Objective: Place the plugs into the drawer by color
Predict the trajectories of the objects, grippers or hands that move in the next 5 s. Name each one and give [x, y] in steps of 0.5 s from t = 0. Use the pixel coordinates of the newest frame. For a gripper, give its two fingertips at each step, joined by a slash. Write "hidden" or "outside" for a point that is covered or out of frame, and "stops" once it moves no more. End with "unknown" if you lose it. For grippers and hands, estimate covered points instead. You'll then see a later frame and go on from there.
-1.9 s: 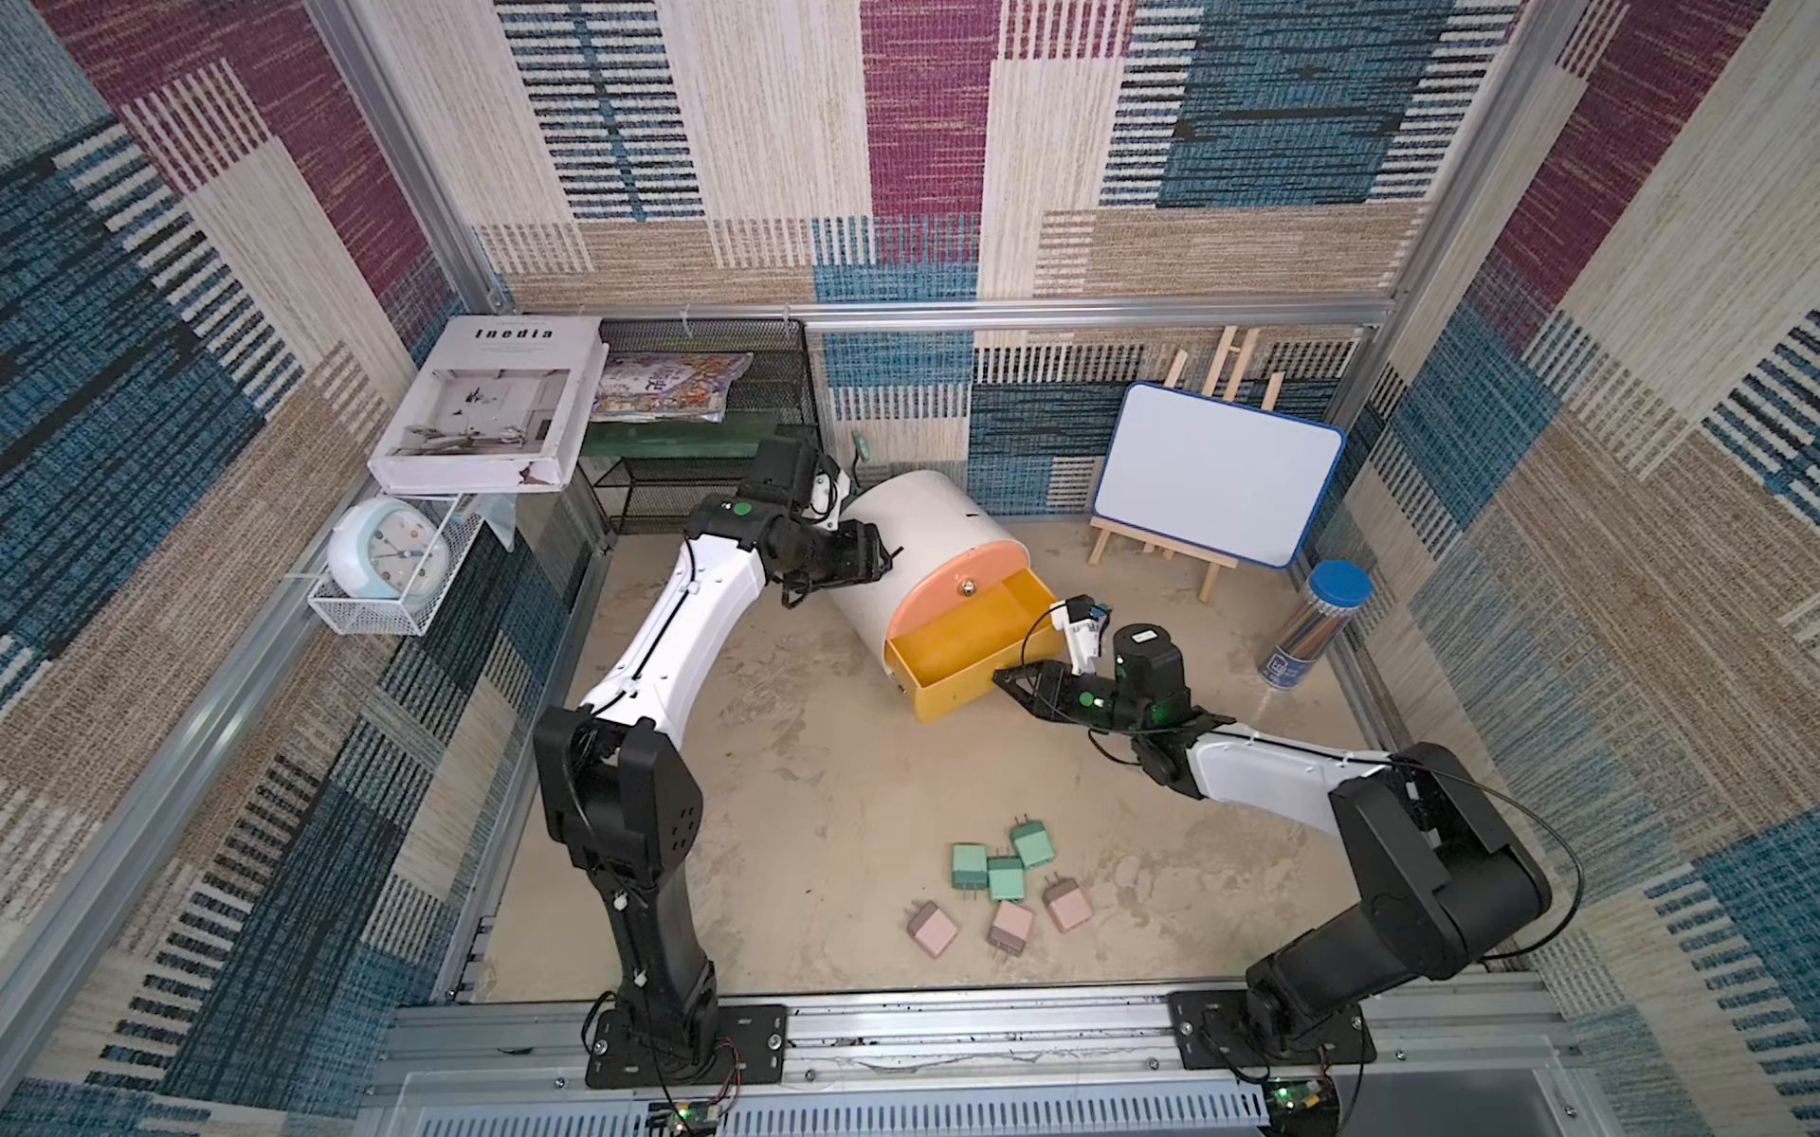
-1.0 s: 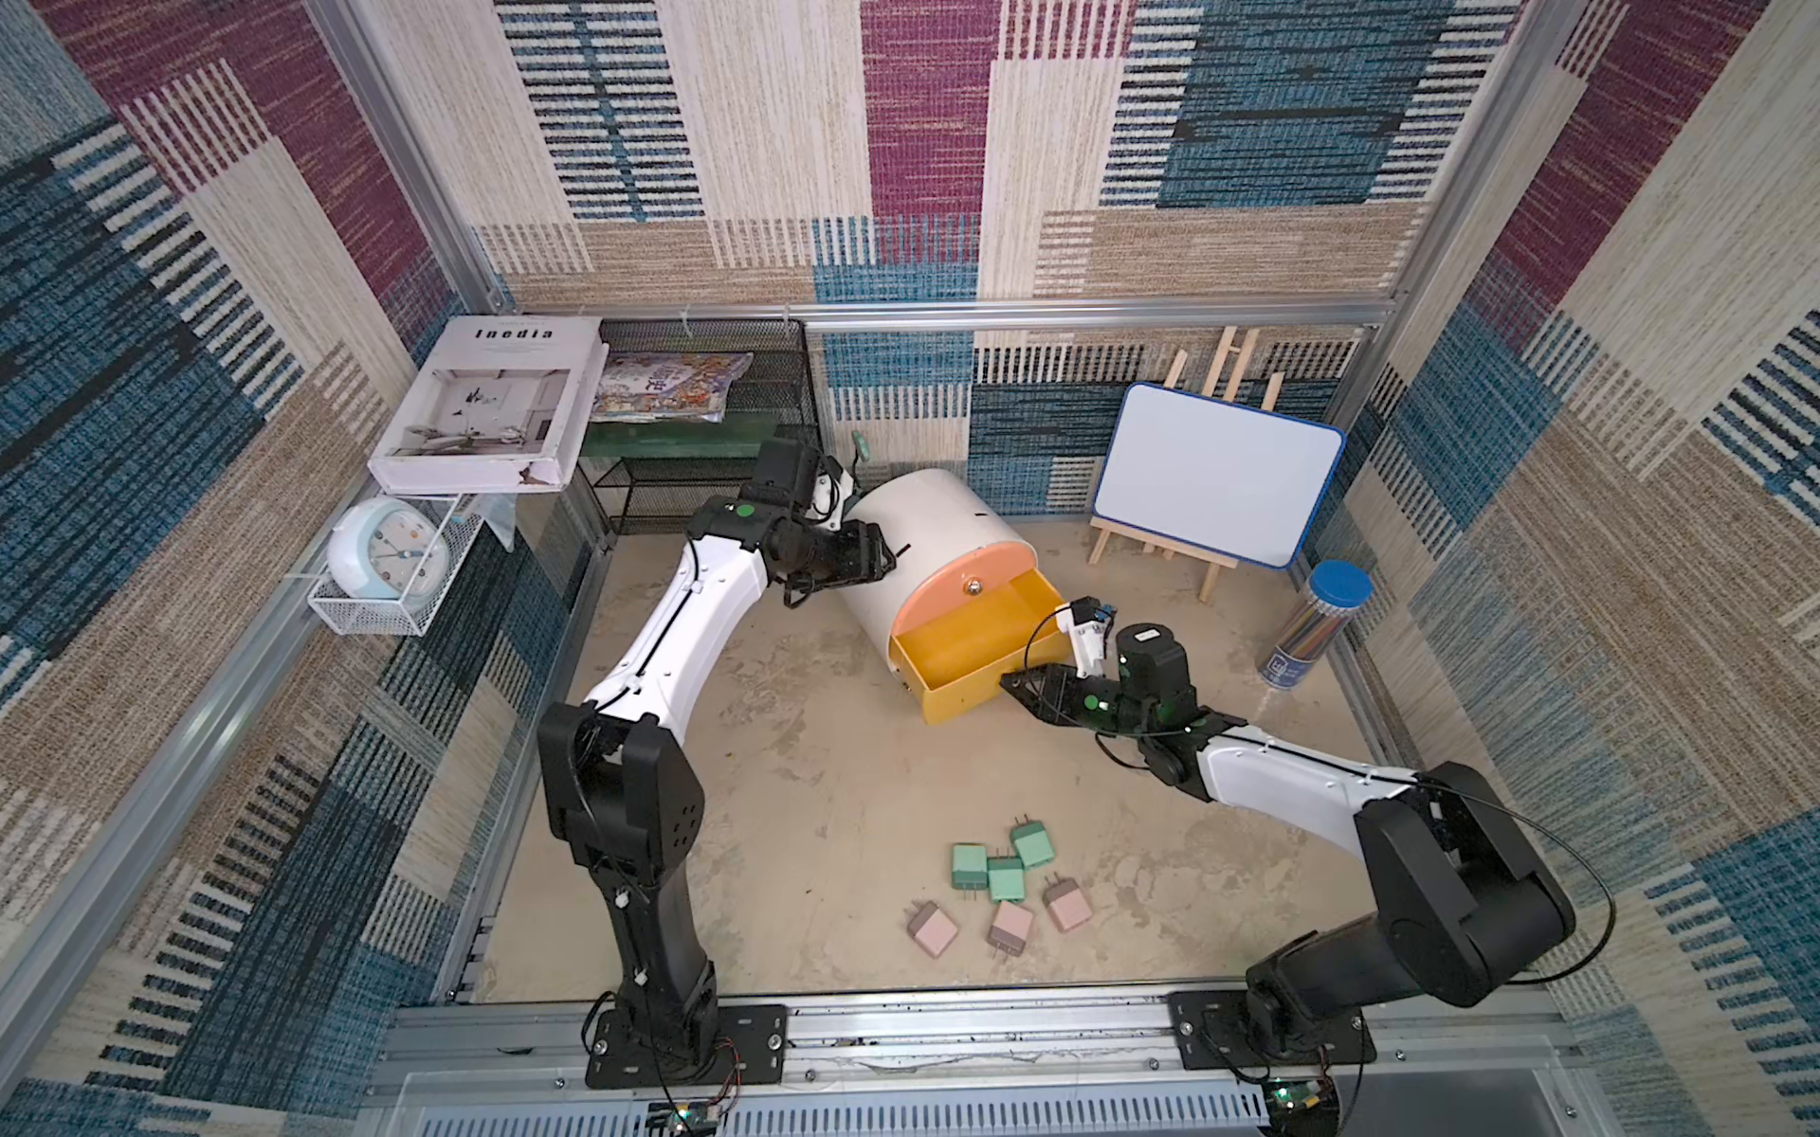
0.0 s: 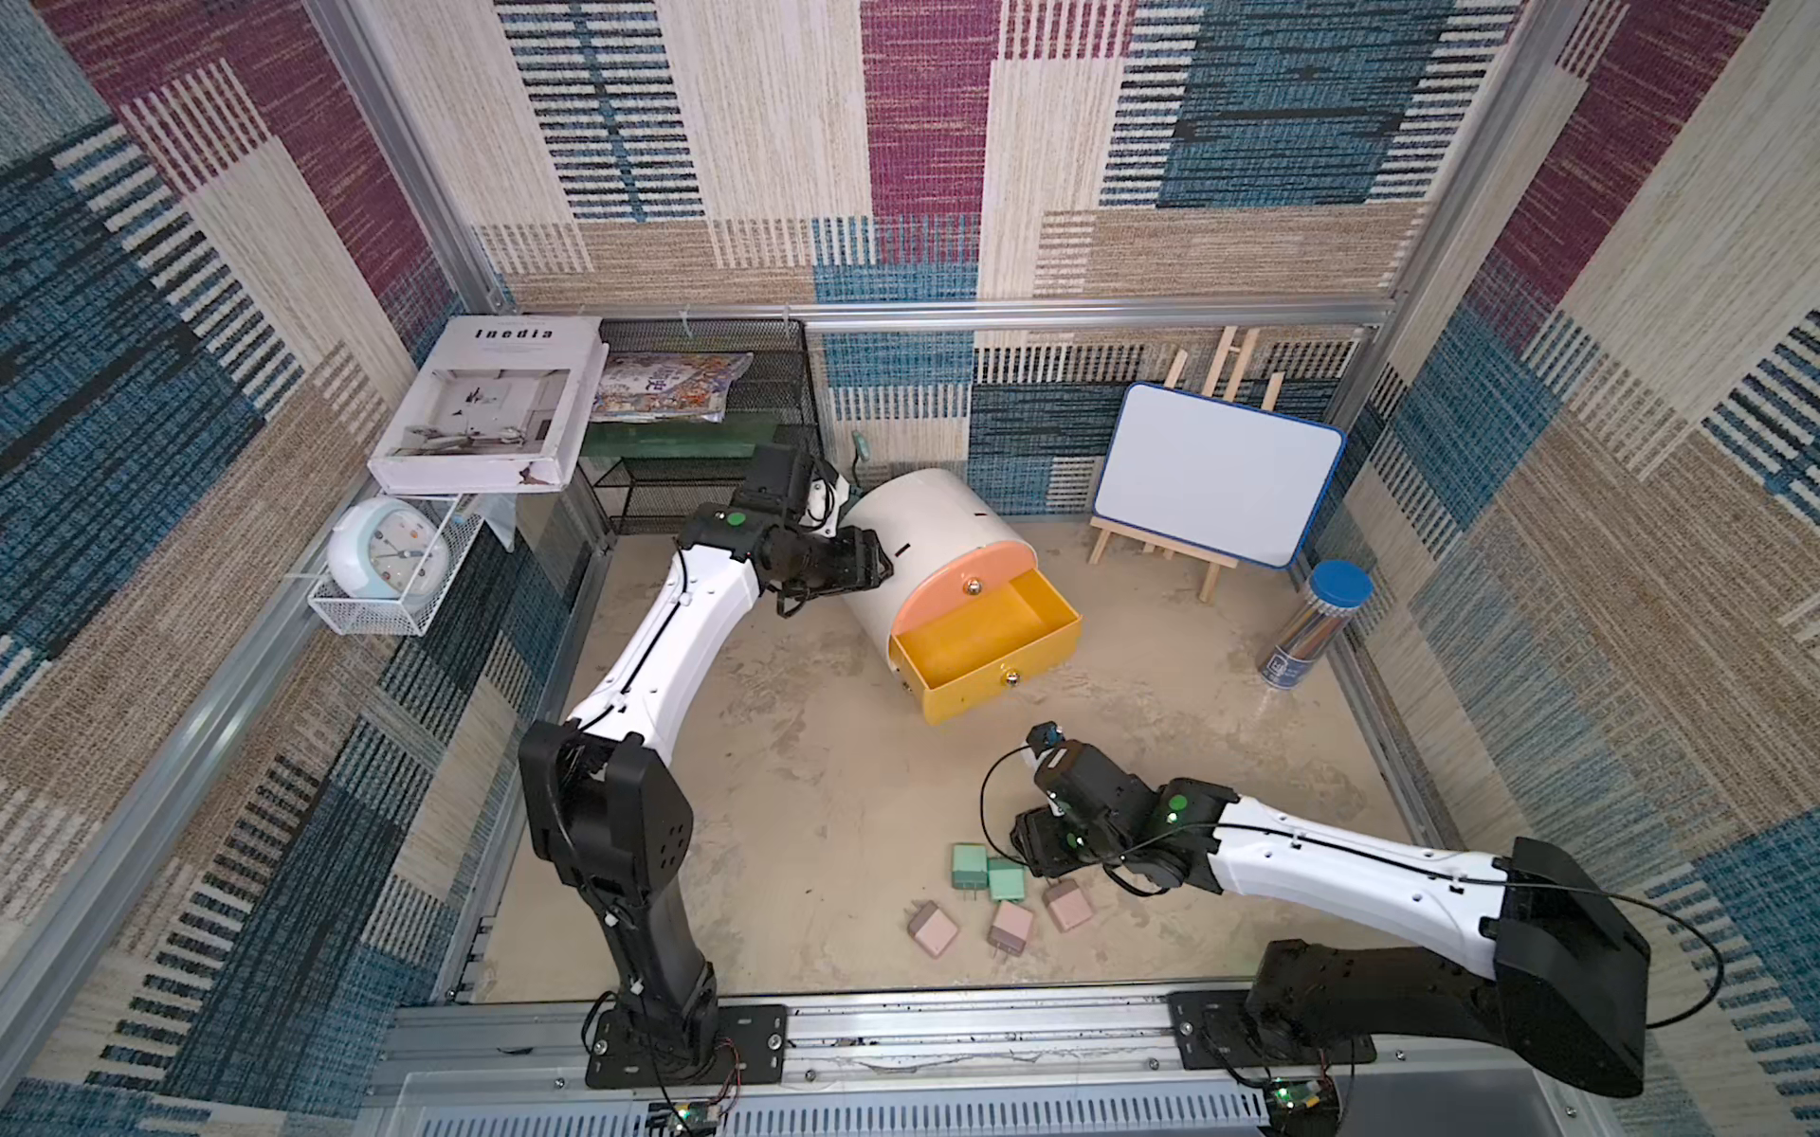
green plug: [1032, 841] [1032, 841] [1032, 841] [1032, 841] hidden hidden [1027, 617] stops
right gripper: [1015, 844]/[1041, 827] [1015, 846]/[1043, 830] [1015, 848]/[1045, 833] [1022, 829]/[1053, 815] [1048, 704]/[1075, 690] [1039, 637]/[1064, 623] [1021, 625]/[1046, 611] [1012, 625]/[1044, 608] [1012, 642]/[1041, 625] [992, 804]/[1025, 792] [984, 881]/[1023, 872]

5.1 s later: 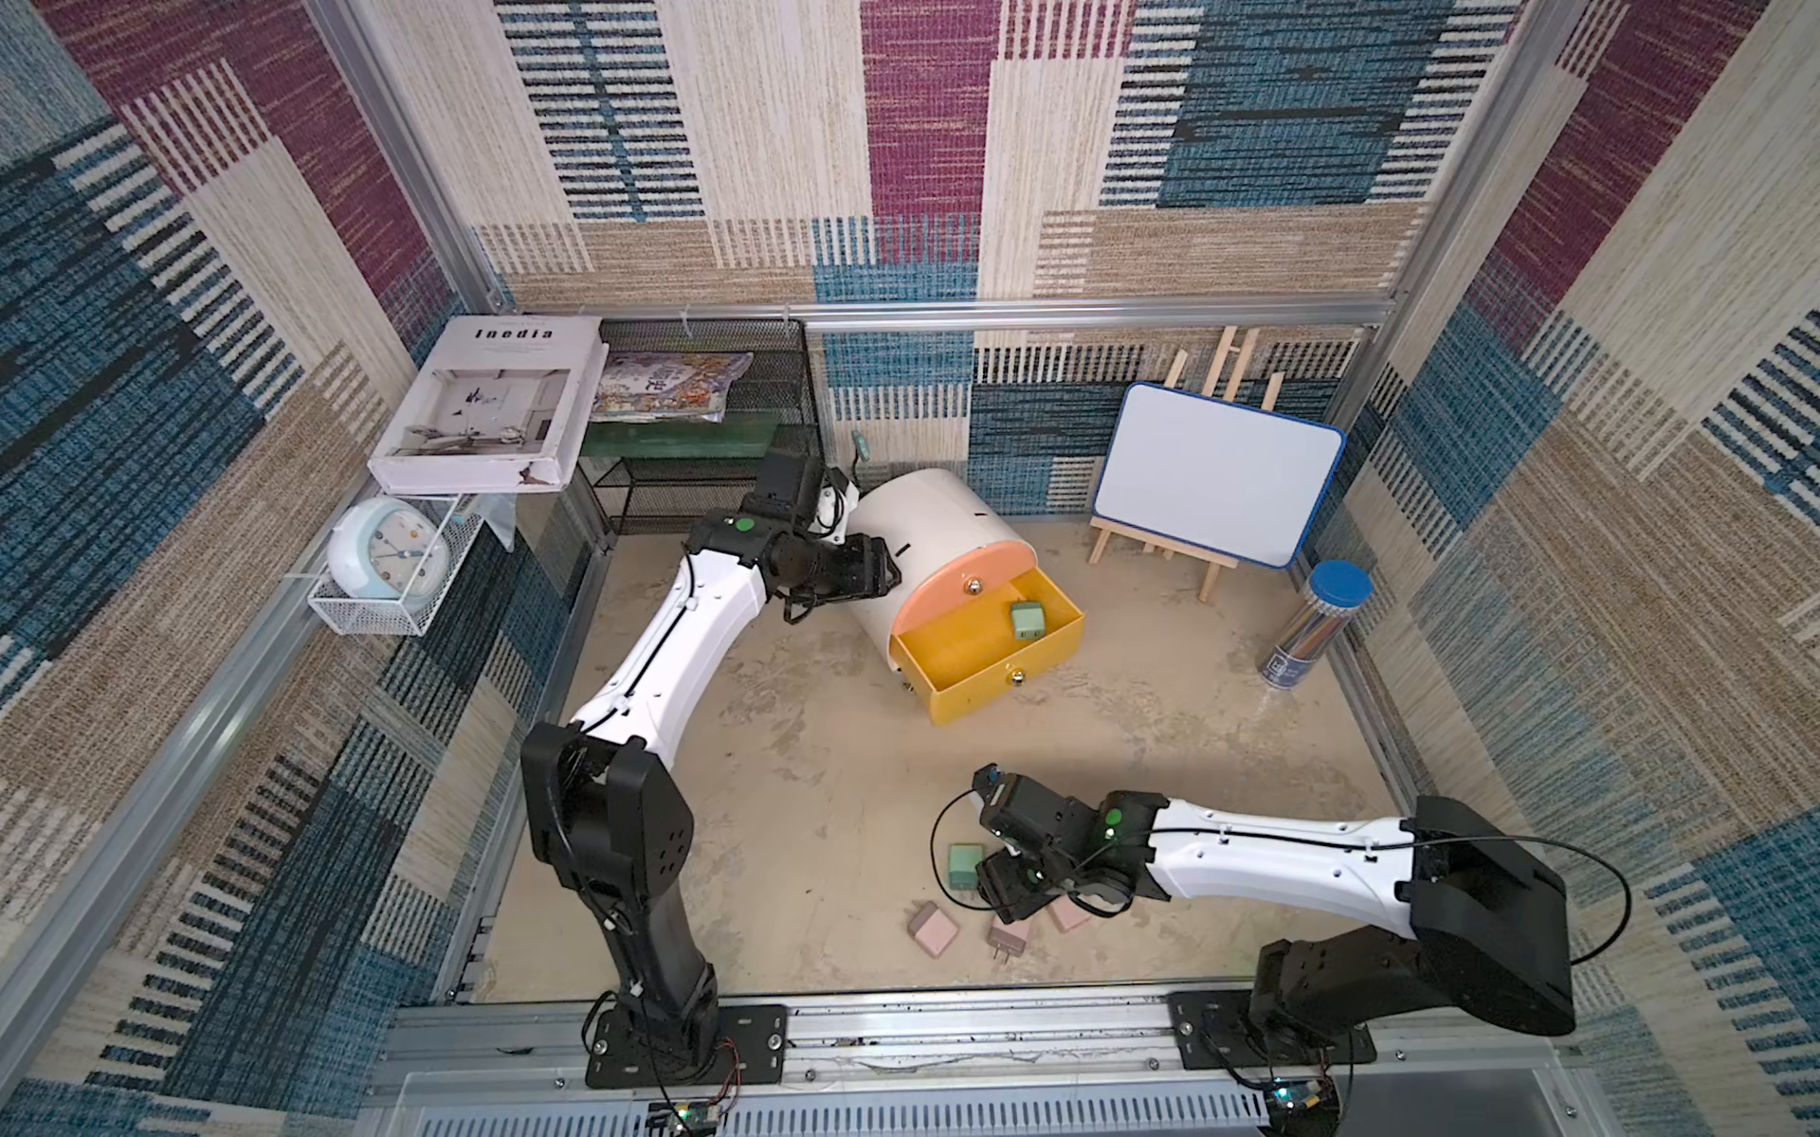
green plug: hidden [1004, 878] [1001, 862] hidden hidden hidden hidden [1002, 648] stops
right gripper: [984, 890]/[1024, 881] [987, 884]/[1021, 878] [987, 867]/[1019, 859] [1029, 771]/[1058, 761] [1020, 665]/[1049, 654] [1004, 633]/[1031, 622] [1000, 644]/[1029, 633] [998, 633]/[1031, 621] [982, 685]/[1014, 672] [936, 850]/[970, 839] [927, 862]/[966, 853]

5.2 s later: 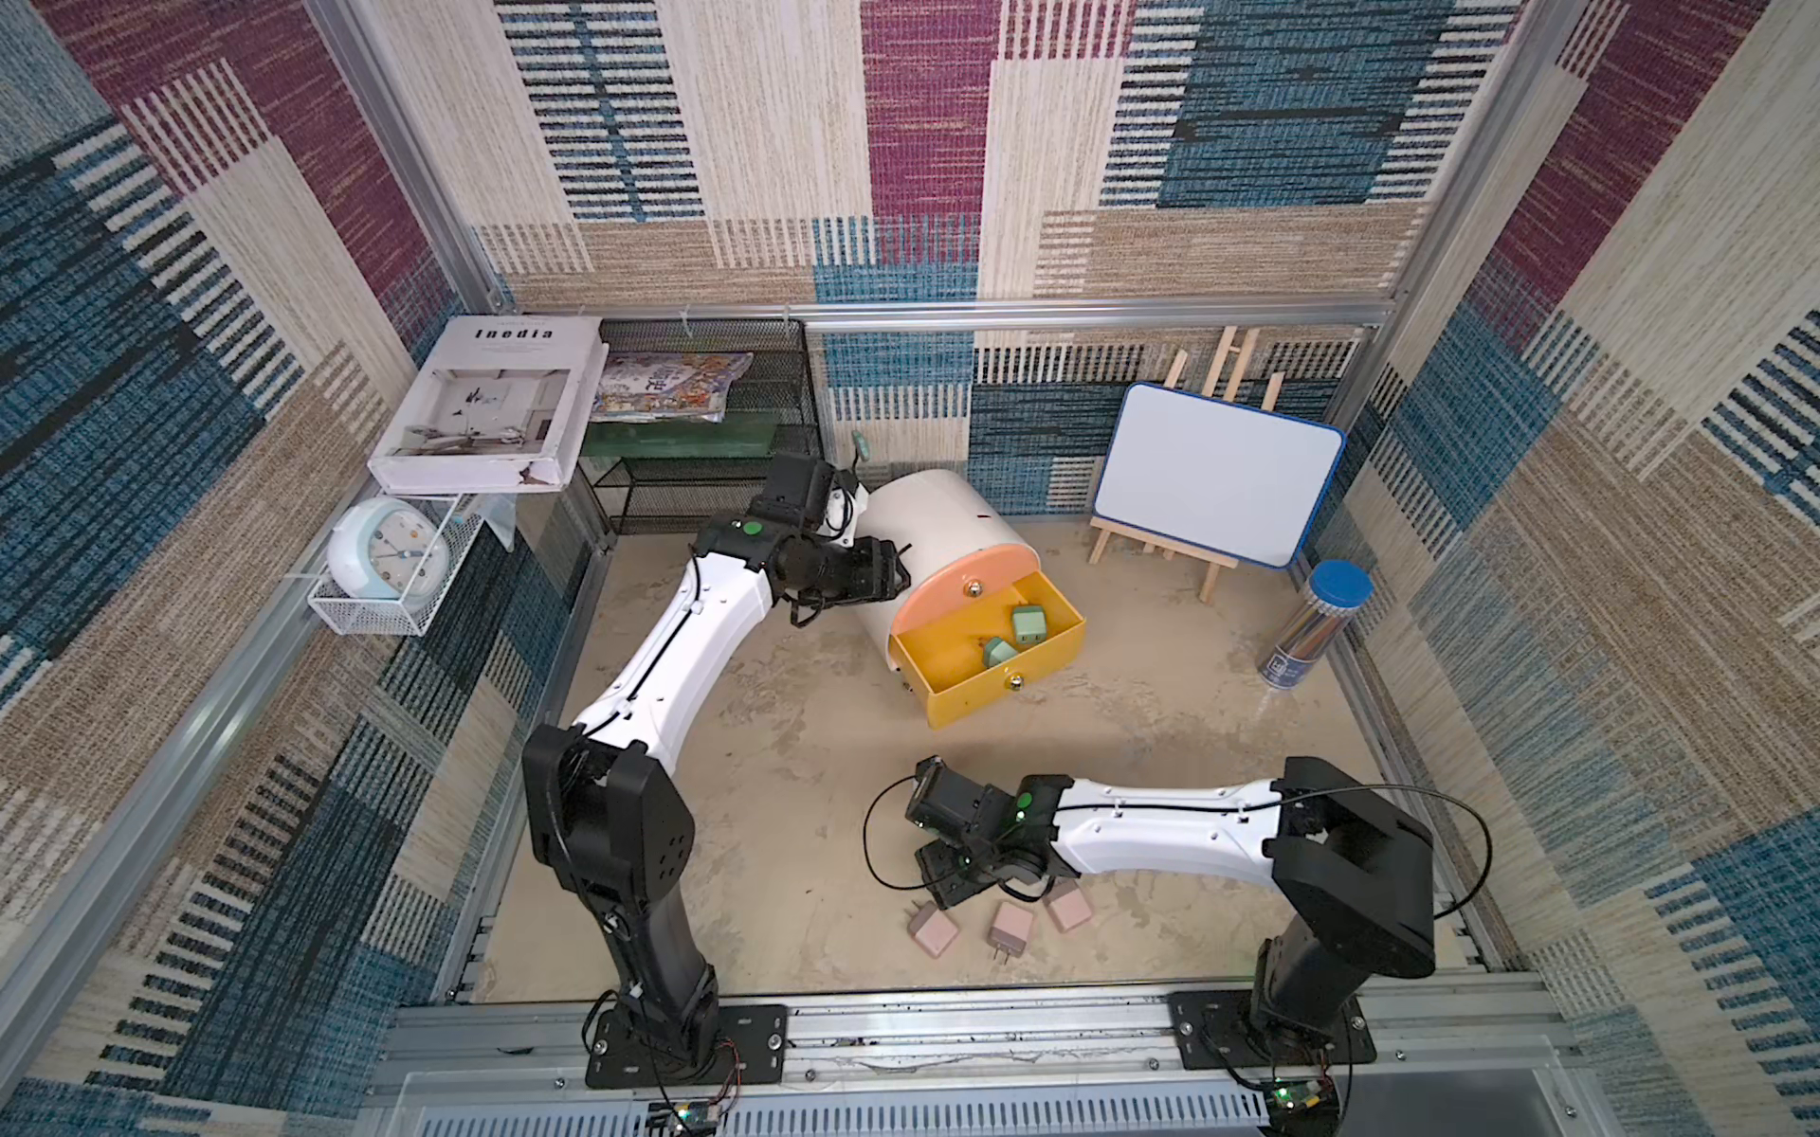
green plug: hidden hidden [946, 820] [950, 736] hidden [941, 677] stops
right gripper: [924, 867]/[964, 858] [926, 861]/[963, 852] [930, 828]/[963, 818] [941, 725]/[972, 710] [945, 657]/[974, 643] [933, 671]/[962, 657] [930, 672]/[960, 658] [930, 665]/[963, 651] [957, 687]/[984, 675] [989, 716]/[1006, 708] [972, 700]/[989, 694]

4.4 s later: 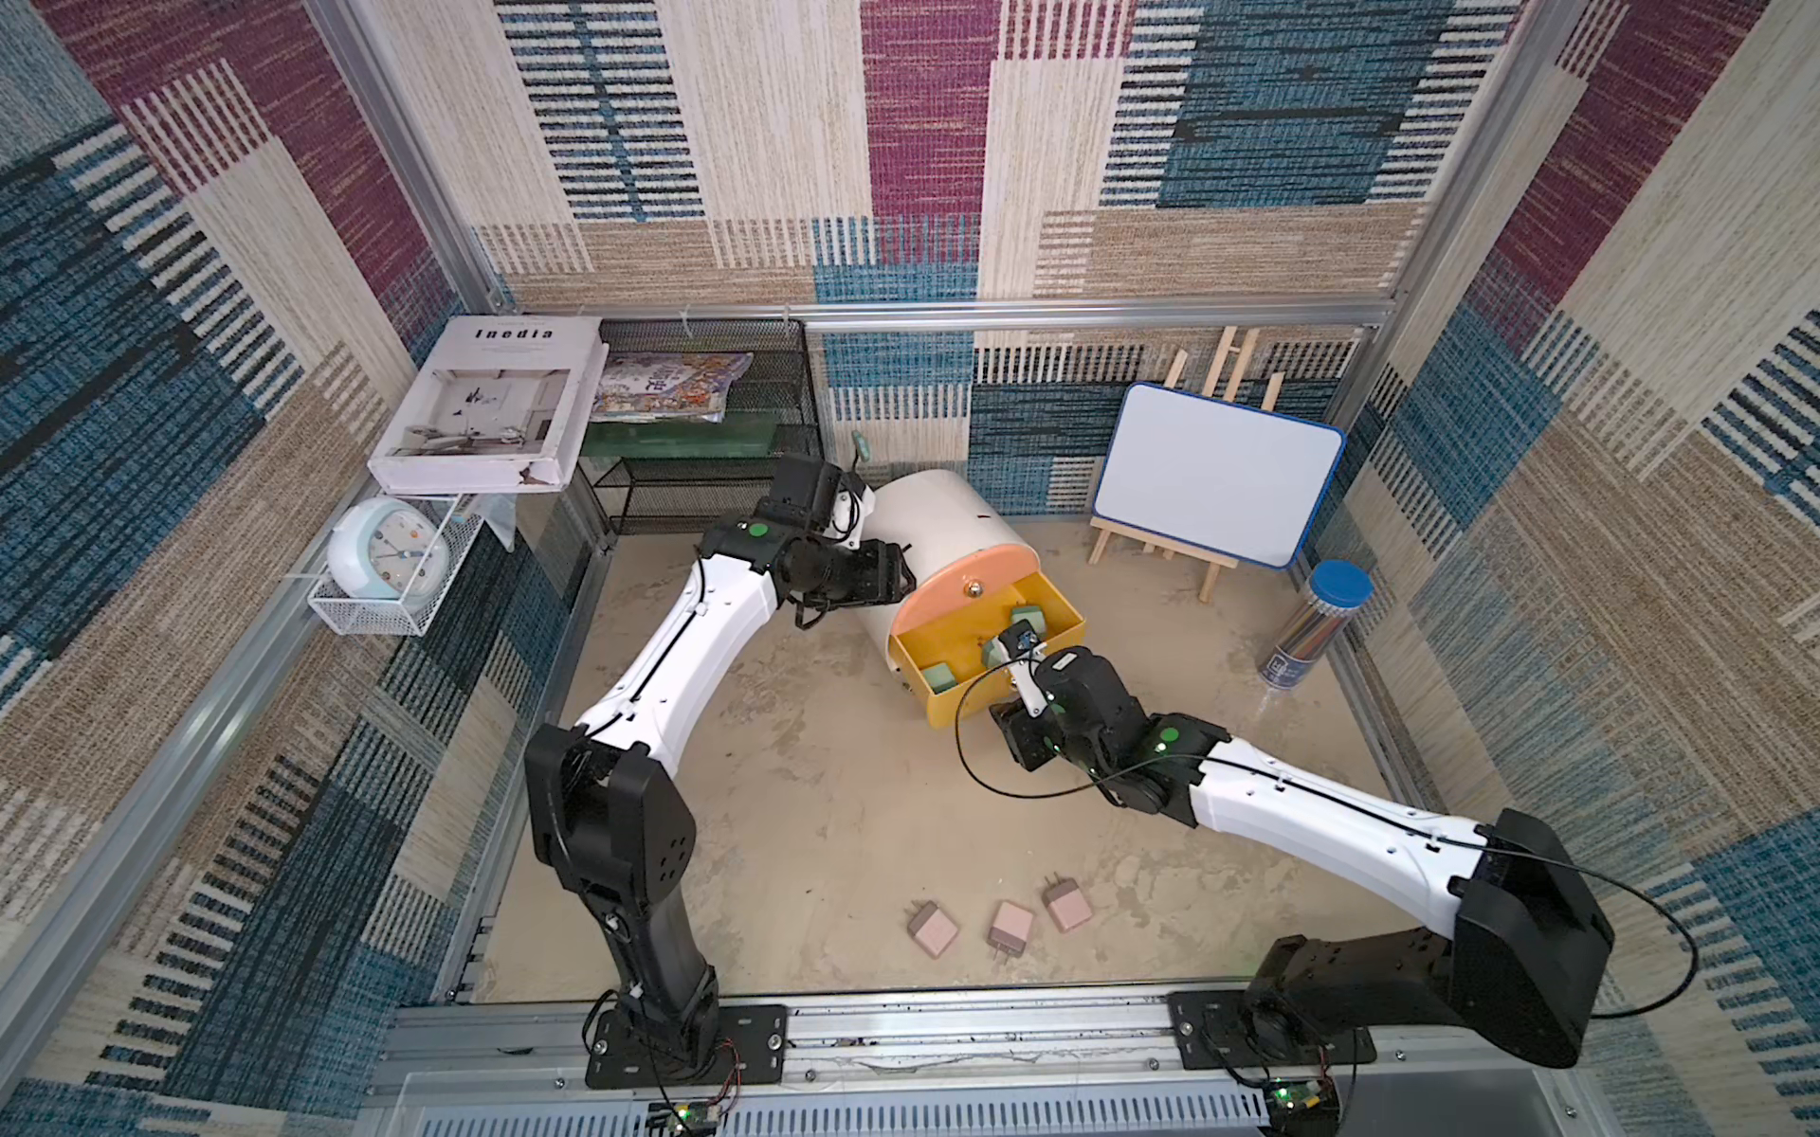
yellow drawer: [984, 645] [981, 637] [978, 630] [975, 628] [974, 627] [965, 618] [957, 610] stops
left gripper: [916, 588]/[916, 574] [914, 582]/[914, 568] [908, 561]/[908, 546] [891, 494]/[888, 480] [893, 494]/[890, 479] [894, 503]/[892, 489] [896, 513]/[893, 498] [900, 522]/[897, 508] [904, 532]/[901, 517] [907, 540]/[904, 526] [907, 549]/[904, 534]
right gripper: [992, 719]/[1010, 711] [975, 703]/[992, 696] [961, 690]/[978, 684] [958, 688]/[975, 683] [953, 687]/[970, 681] [941, 667]/[958, 661] [929, 646]/[947, 641] [948, 650]/[964, 641] [974, 659]/[989, 647] stops

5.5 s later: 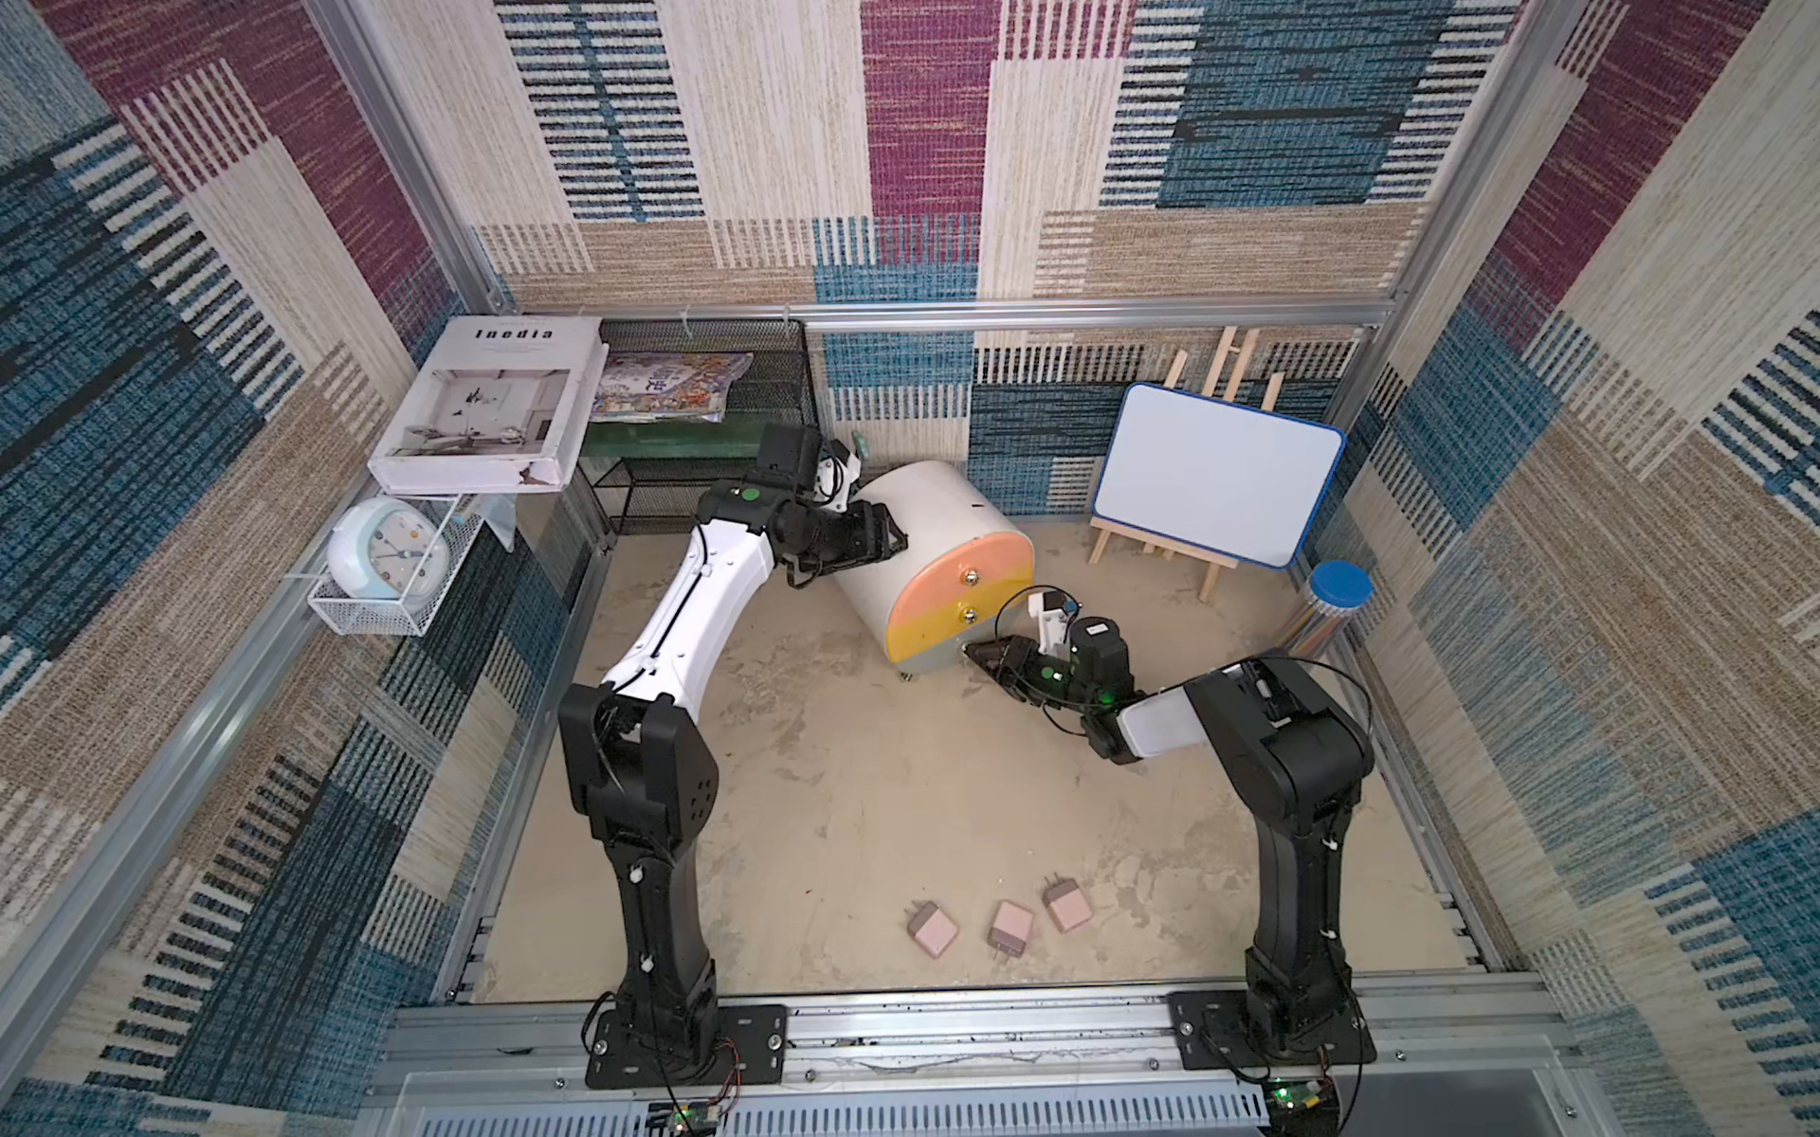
white rounded drawer cabinet: [933, 563] [933, 561] [933, 558] [933, 557] [936, 557] [937, 557] [941, 557] [959, 565] [968, 570] [977, 578] [981, 582]
yellow drawer: [955, 605] [953, 603] [951, 601] [951, 599] [954, 597] [957, 597] [960, 597] [973, 608] [980, 615] [986, 624] [987, 630]
grey-green drawer: [955, 640] [953, 637] [951, 635] [951, 633] [953, 631] [954, 631] [958, 631] [970, 642] [977, 650] [983, 665] [984, 679]
right gripper: [964, 654]/[975, 642] [963, 653]/[973, 642] [962, 652]/[971, 642] [961, 650]/[970, 641] [960, 645]/[970, 634] [961, 640]/[971, 632] [966, 642]/[975, 634] [973, 654]/[981, 646] [980, 663]/[988, 655] [983, 686]/[992, 677] [986, 723]/[997, 712]

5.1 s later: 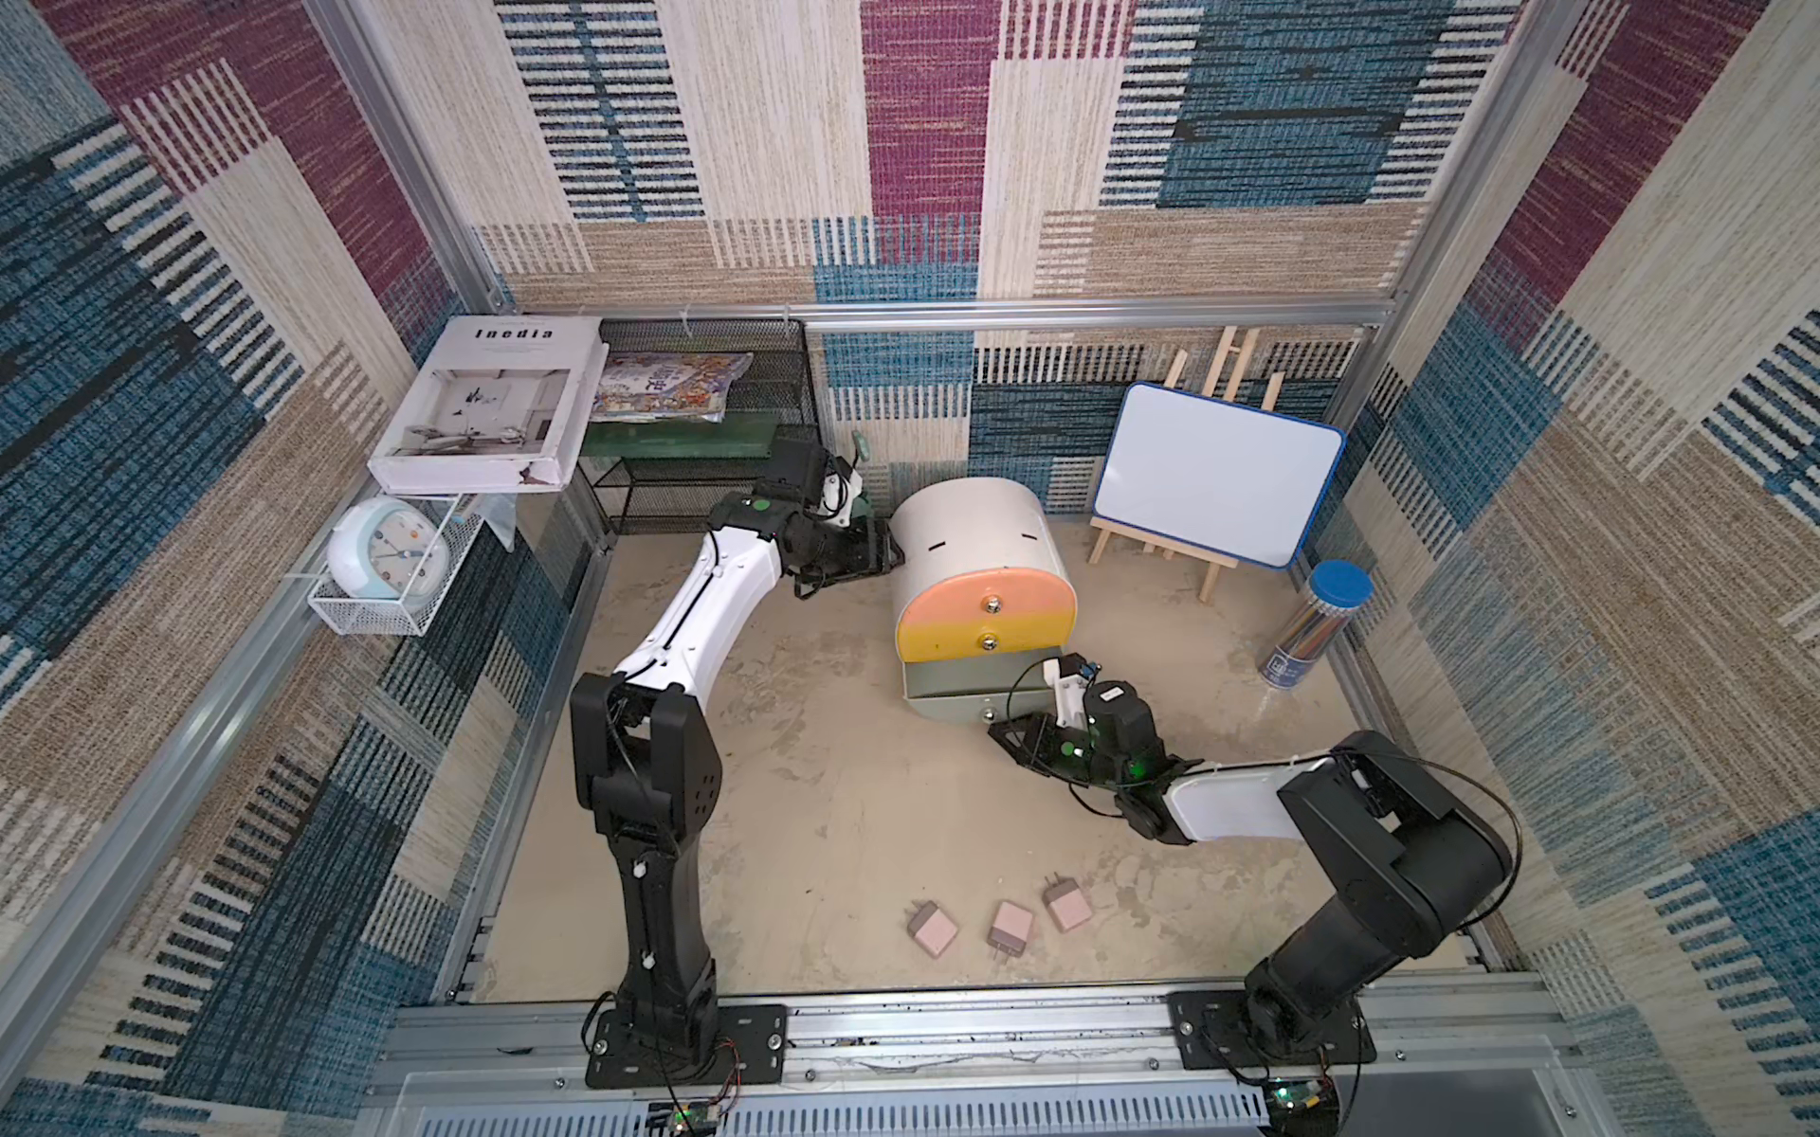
grey-green drawer: [984, 682] [984, 682] [984, 682] [984, 683] [986, 692] [993, 710] [998, 719] [996, 714] stops
right gripper: [987, 731]/[998, 719] [986, 703]/[998, 693] [959, 679]/[970, 674] [950, 703]/[961, 700] [951, 721]/[962, 719] [955, 738]/[966, 735] [953, 719]/[964, 713] [987, 664]/[993, 656] [1021, 609]/[1023, 598] [1055, 554]/[1052, 540] [1055, 691]/[1052, 674]

